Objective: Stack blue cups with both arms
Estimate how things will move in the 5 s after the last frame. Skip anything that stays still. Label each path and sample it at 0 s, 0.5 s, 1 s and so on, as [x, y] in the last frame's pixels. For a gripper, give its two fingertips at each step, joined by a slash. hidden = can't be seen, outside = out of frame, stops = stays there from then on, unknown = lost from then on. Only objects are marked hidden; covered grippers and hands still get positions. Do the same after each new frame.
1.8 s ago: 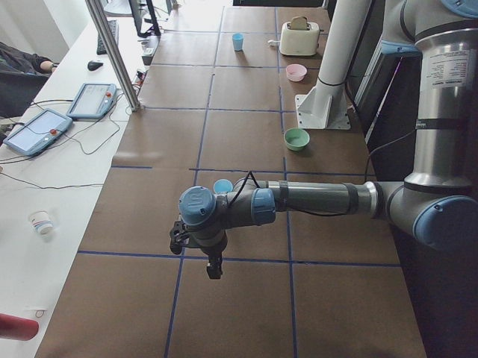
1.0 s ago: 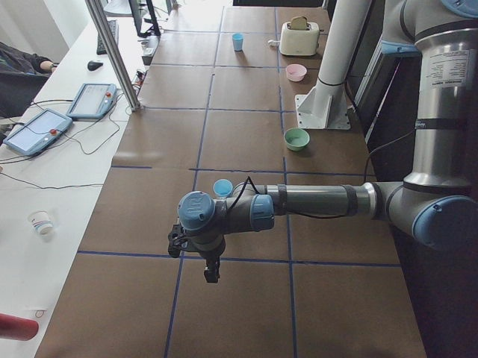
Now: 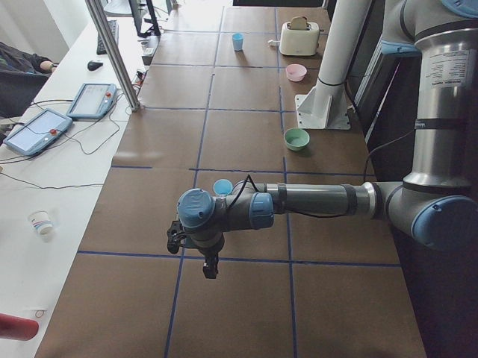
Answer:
light blue cup: [223, 191] [223, 191] [223, 191] [223, 191] [224, 191] [224, 191] [224, 174] [222, 133] [225, 108] [233, 100] [235, 101]
robot's left gripper: [216, 271]/[219, 243] [212, 262]/[216, 235] [211, 229]/[212, 205] [221, 207]/[219, 186] [228, 207]/[227, 188] [230, 207]/[228, 193] [231, 190]/[231, 189] [221, 143]/[221, 142] [234, 107]/[234, 107] [240, 103]/[239, 102] [239, 105]/[239, 105]
robot's right gripper: [240, 0]/outside outside outside outside outside outside outside outside outside [234, 8]/[235, 4] [230, 16]/[232, 11]

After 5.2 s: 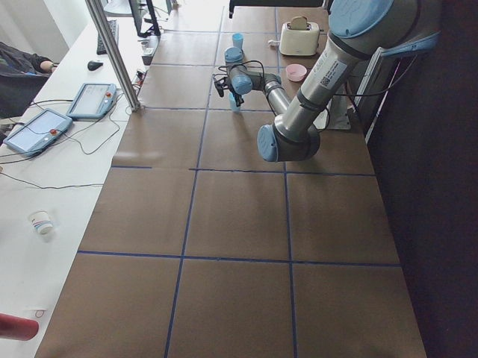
light blue cup: [238, 42] [238, 42] [238, 42] [238, 42] [238, 42] hidden hidden hidden hidden [234, 77] [236, 80]
robot's left gripper: [239, 106]/[239, 106] [242, 110]/[238, 102] [241, 99]/[235, 85] [239, 99]/[232, 85] [239, 101]/[232, 87] [238, 101]/[231, 86] [236, 102]/[229, 88] [233, 115]/[229, 101] [225, 142]/[226, 126] [218, 161]/[222, 145] [217, 163]/[221, 147]
robot's right gripper: [230, 17]/[232, 12] [230, 17]/[232, 13] [234, 23]/[236, 18] [240, 31]/[241, 24] [240, 36]/[241, 29] [239, 39]/[240, 33] [238, 37]/[238, 36] [230, 37]/[230, 37] [220, 48]/[220, 48] [228, 66]/[228, 66] [235, 77]/[236, 77]

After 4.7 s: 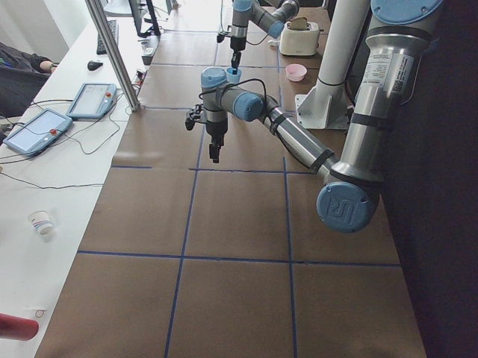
light blue cup: [234, 77] [238, 84] hidden hidden hidden [235, 101] stops
robot's left gripper: [217, 162]/[222, 146] [217, 163]/[221, 147] [217, 164]/[221, 148] [217, 164]/[221, 148] [215, 166]/[219, 150] [204, 189]/[211, 170] [191, 240]/[201, 215] [205, 265]/[211, 238] [210, 270]/[215, 242] stops
robot's right gripper: [233, 74]/[233, 73] [237, 80]/[237, 80] [237, 83]/[237, 83] [235, 84]/[237, 81] [230, 74]/[234, 67] [230, 48]/[231, 41] [228, 26]/[227, 18] [228, 11]/[225, 5] [230, 7]/[227, 1] [239, 4]/outside [239, 6]/[239, 1]

